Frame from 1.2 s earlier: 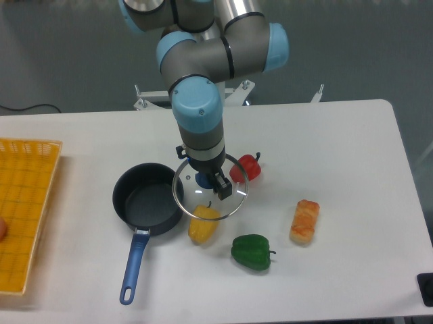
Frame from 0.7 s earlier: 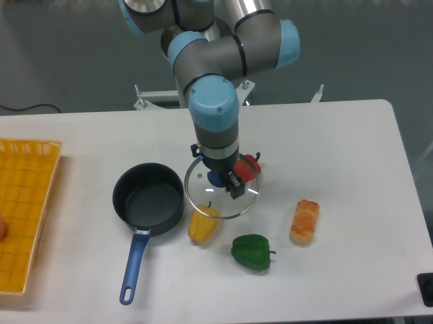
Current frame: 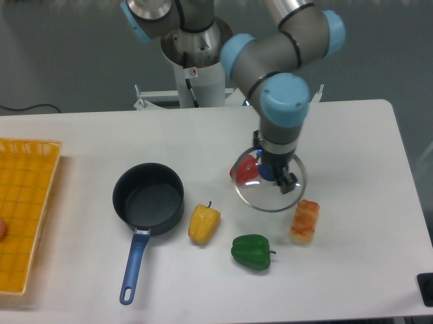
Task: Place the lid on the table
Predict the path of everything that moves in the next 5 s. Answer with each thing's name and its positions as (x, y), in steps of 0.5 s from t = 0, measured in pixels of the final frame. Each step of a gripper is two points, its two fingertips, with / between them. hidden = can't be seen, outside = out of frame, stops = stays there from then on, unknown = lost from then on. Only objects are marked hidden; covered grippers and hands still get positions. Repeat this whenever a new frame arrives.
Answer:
glass lid with blue knob: (269, 179) (301, 174) (334, 169) (345, 174) (353, 180) (356, 183) (357, 183) (358, 185) stops
gripper: (276, 183)/(264, 164) (313, 181)/(303, 161) (340, 175)/(330, 155) (354, 179)/(344, 160) (360, 188)/(350, 169) (365, 188)/(354, 169) (364, 188)/(354, 170) (365, 190)/(355, 171) (366, 192)/(355, 175) (367, 193)/(355, 173) (370, 195)/(354, 169)

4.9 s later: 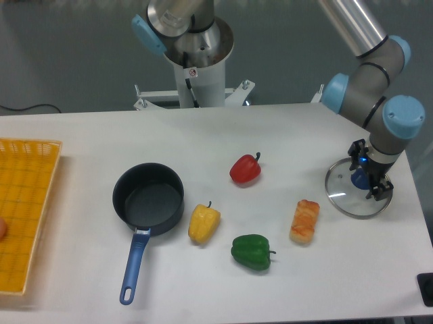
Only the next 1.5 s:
gripper: (369, 195)/(354, 170) (368, 192)/(351, 164) (362, 178)/(342, 151) (354, 187)/(333, 159)

